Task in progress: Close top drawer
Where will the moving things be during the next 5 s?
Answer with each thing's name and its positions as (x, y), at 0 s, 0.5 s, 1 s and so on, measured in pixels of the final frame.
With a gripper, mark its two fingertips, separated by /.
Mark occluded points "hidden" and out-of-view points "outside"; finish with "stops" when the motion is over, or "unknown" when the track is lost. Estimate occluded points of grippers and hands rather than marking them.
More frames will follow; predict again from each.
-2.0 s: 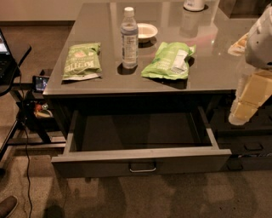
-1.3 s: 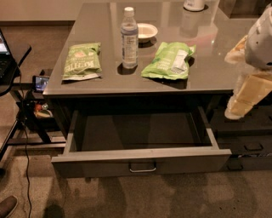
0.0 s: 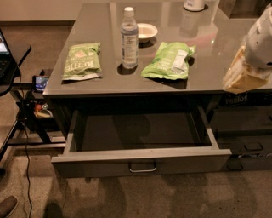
dark gray drawer with metal handle: (141, 144) (141, 144) (141, 144) (141, 144) (141, 144) (141, 144) (141, 144) (141, 143) (141, 141) (140, 139) (140, 138)
robot gripper with yellow fingers: (224, 83)/(226, 89) (234, 110)/(236, 116) (238, 147)/(240, 153) (235, 156)/(236, 161) (227, 169)/(228, 175) (216, 172)/(217, 178) (206, 171)/(207, 175) (200, 167)/(201, 172) (195, 163)/(196, 167) (193, 161)/(195, 165) (192, 159)/(193, 163)

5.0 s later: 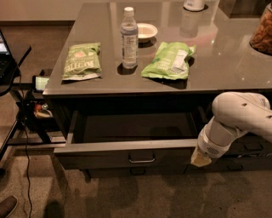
dark gray drawer with metal handle: (140, 138) (140, 138) (139, 129) (139, 129) (139, 129) (139, 129) (139, 129) (138, 128) (138, 127) stops
robot gripper with yellow fingers: (192, 159)/(193, 163) (193, 156)/(193, 169) (198, 138)/(195, 184) (197, 141)/(194, 181) (193, 151)/(193, 172) (193, 152)/(194, 165) (194, 152)/(195, 157) (190, 147)/(191, 150) (188, 141)/(189, 144) (186, 136)/(188, 140) (186, 135)/(187, 139)

